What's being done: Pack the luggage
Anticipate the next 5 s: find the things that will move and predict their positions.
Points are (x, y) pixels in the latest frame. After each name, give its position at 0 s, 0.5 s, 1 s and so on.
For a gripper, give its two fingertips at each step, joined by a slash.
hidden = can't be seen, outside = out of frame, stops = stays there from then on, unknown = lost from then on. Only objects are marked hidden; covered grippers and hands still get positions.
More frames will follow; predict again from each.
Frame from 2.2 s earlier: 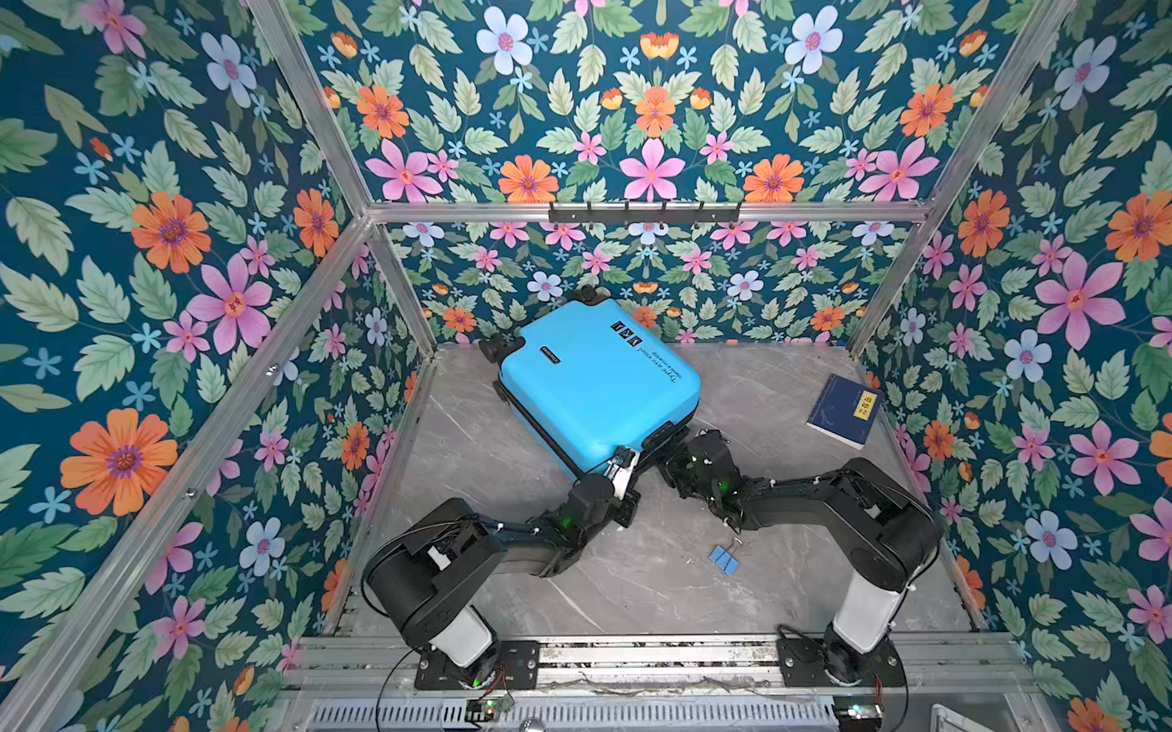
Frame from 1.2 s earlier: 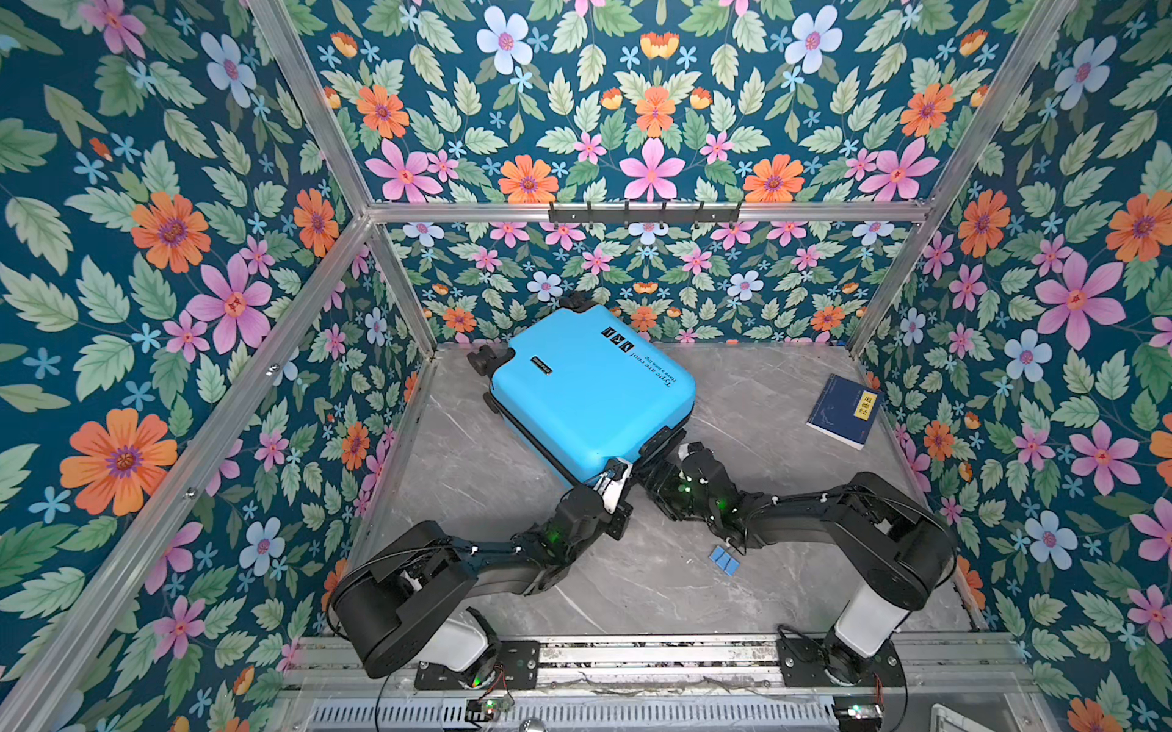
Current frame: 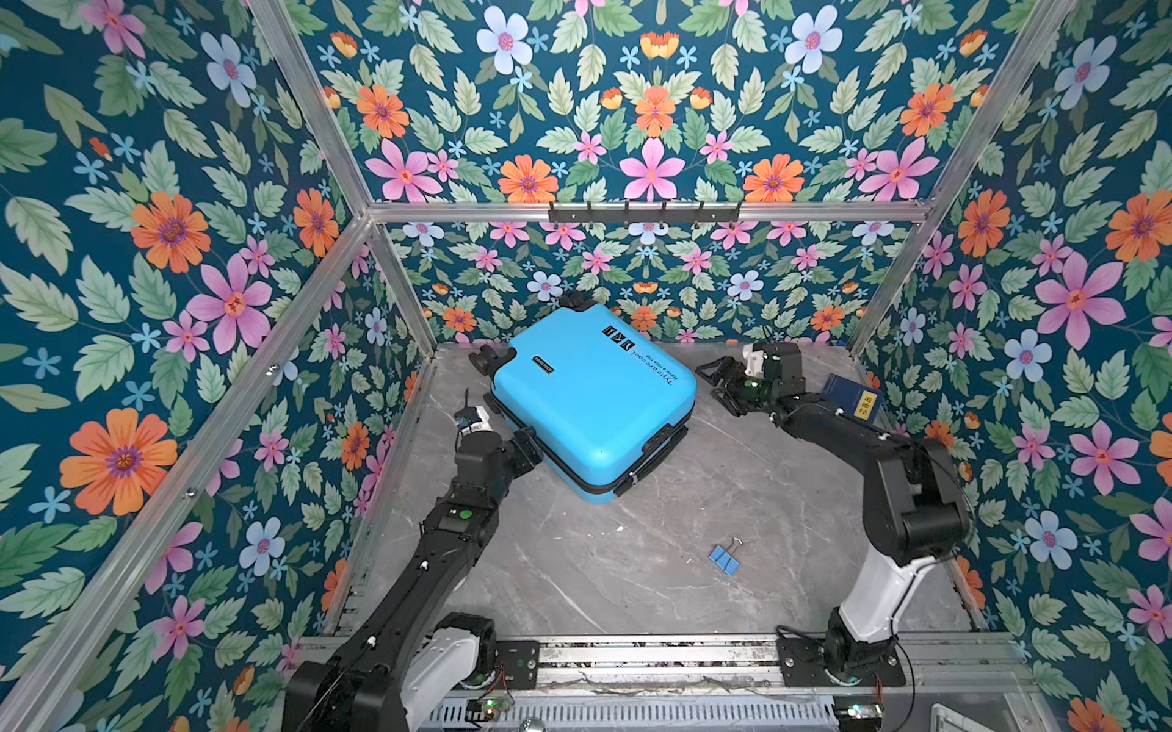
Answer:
blue hard-shell suitcase: (590, 395) (590, 396) (595, 400) (613, 402) (630, 401) stops
robot's left gripper: (501, 446)/(532, 430) (504, 435)/(523, 417) (502, 432)/(522, 416) (522, 417)/(541, 403) (541, 397)/(561, 386) (511, 420)/(535, 411) (545, 498)/(567, 498) (571, 511)/(591, 516) (569, 496)/(588, 501) (574, 487)/(591, 490) (580, 488)/(584, 489)
robot's right gripper: (698, 369)/(712, 390) (676, 364)/(682, 385) (674, 395)/(680, 413) (689, 417)/(696, 436) (704, 429)/(715, 448) (709, 453)/(729, 470) (711, 463)/(731, 478) stops

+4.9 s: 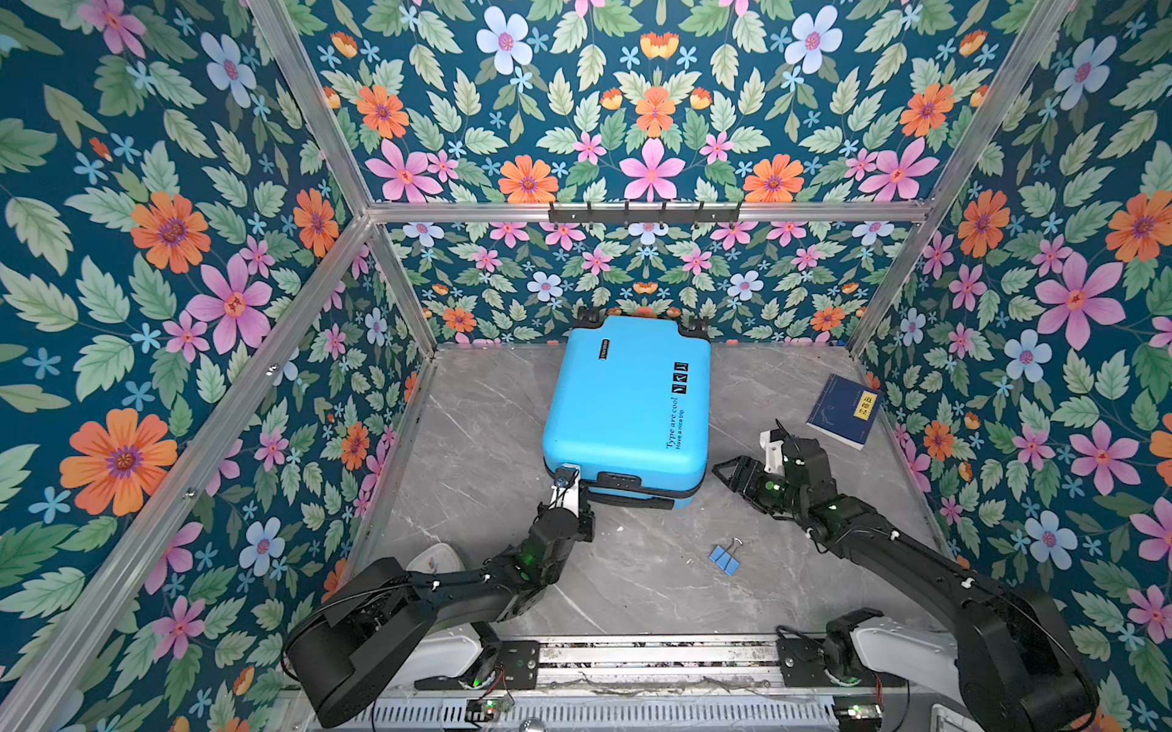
blue hard-shell suitcase: (628, 408) (623, 408) (605, 411) (595, 412) (594, 412) (592, 412) (591, 407) (589, 398) (588, 393) (588, 384) (588, 373)
robot's left gripper: (578, 488)/(586, 489) (588, 491)/(588, 491) (610, 501)/(610, 501) (648, 503)/(648, 503) (671, 497)/(671, 497) (647, 487)/(671, 502) (579, 477)/(619, 483) (531, 461)/(570, 454) (527, 501)/(555, 485) (522, 472)/(550, 453) (526, 463)/(542, 445)
robot's right gripper: (713, 469)/(731, 483) (701, 473)/(718, 487) (682, 474)/(699, 488) (674, 469)/(690, 483) (676, 467)/(692, 482) (684, 463)/(706, 481) (694, 480)/(718, 488) (657, 508)/(680, 503) (633, 485)/(660, 481) (634, 466)/(663, 467) (630, 445)/(658, 448)

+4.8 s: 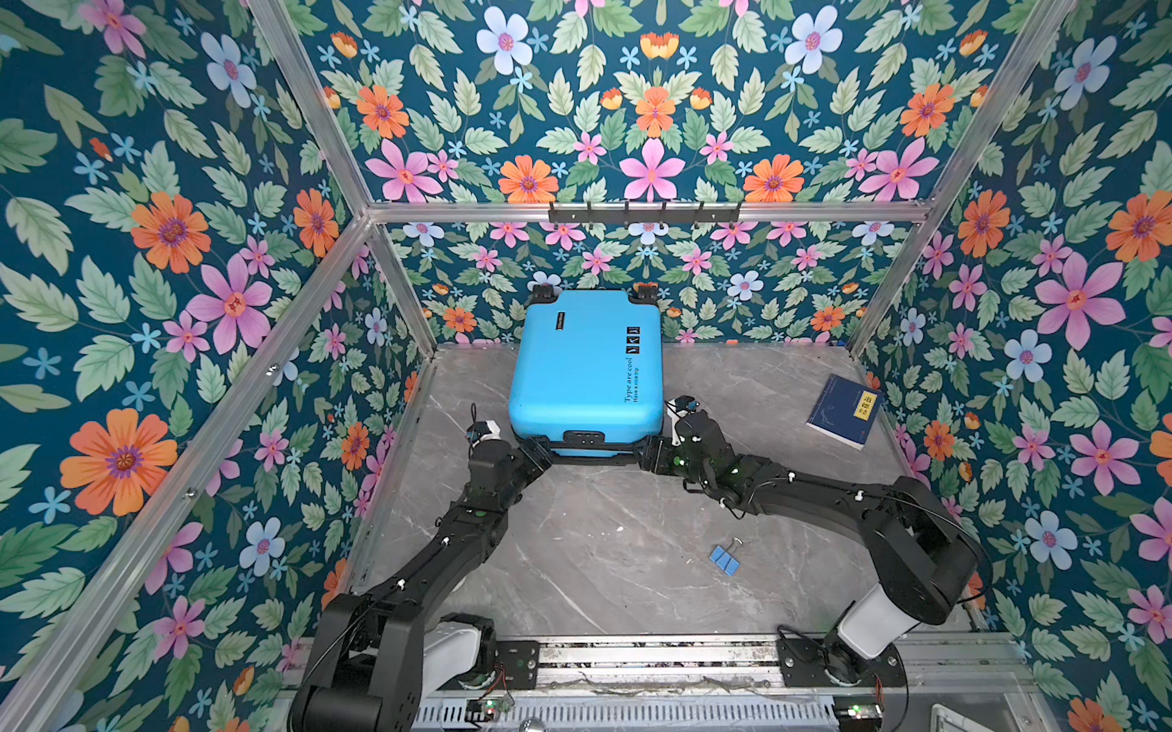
robot's left gripper: (522, 458)/(545, 439) (542, 490)/(551, 471) (571, 487)/(572, 472) (579, 474)/(580, 460) (585, 465)/(587, 452) (583, 461)/(586, 449) (587, 450)/(588, 447) (582, 455)/(583, 451) stops
robot's right gripper: (633, 446)/(661, 450) (629, 448)/(657, 452) (634, 447)/(661, 451) (640, 442)/(667, 446) (644, 442)/(672, 446) (649, 450)/(677, 454) (660, 469)/(687, 465) (656, 468)/(672, 462) (641, 456)/(657, 450) (646, 453)/(650, 451) (647, 456)/(648, 456)

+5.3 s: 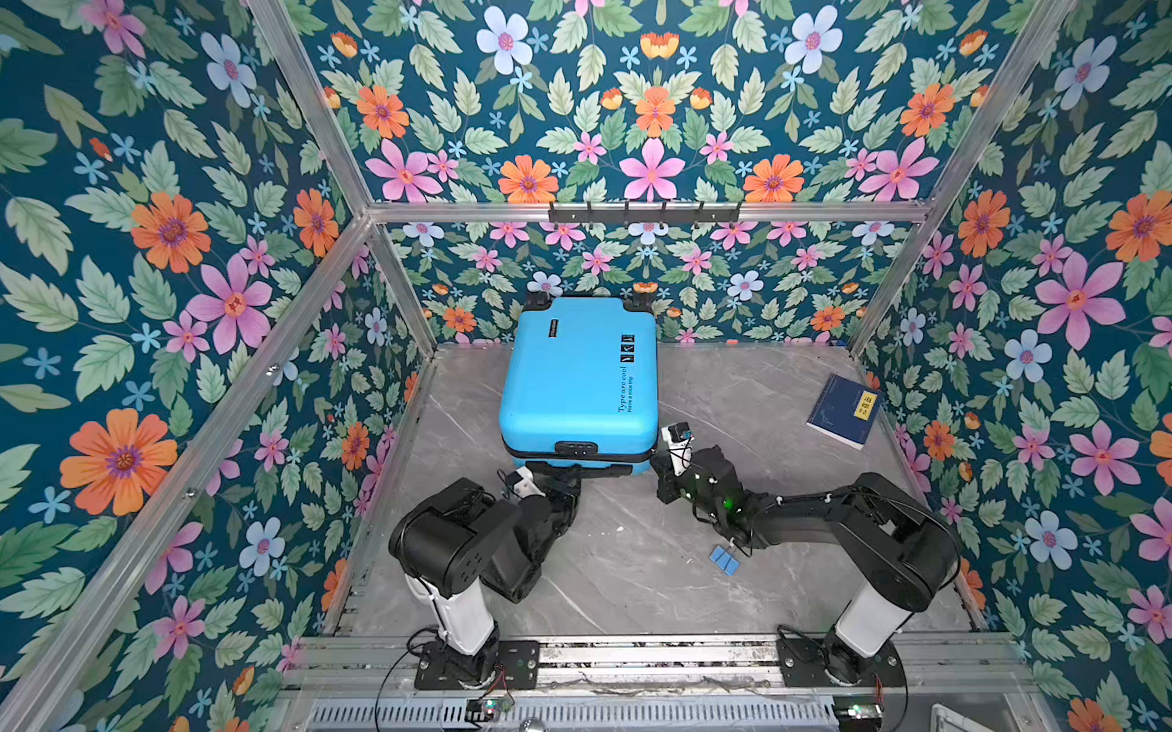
robot's left gripper: (575, 470)/(575, 466) (570, 479)/(570, 474) (570, 479)/(570, 474) (571, 498)/(575, 470) (575, 474)/(599, 450) (505, 391)/(555, 380) (410, 371)/(456, 350) (413, 473)/(456, 449) (450, 465)/(493, 452) (449, 447)/(493, 436) (449, 447)/(493, 436)
robot's right gripper: (653, 459)/(654, 459) (657, 454)/(658, 453) (656, 451)/(659, 450) (673, 458)/(694, 447) (689, 451)/(717, 438) (710, 405)/(752, 399) (781, 368)/(827, 381) (798, 436)/(846, 450) (787, 453)/(834, 462) (784, 445)/(828, 451) (780, 447)/(824, 452)

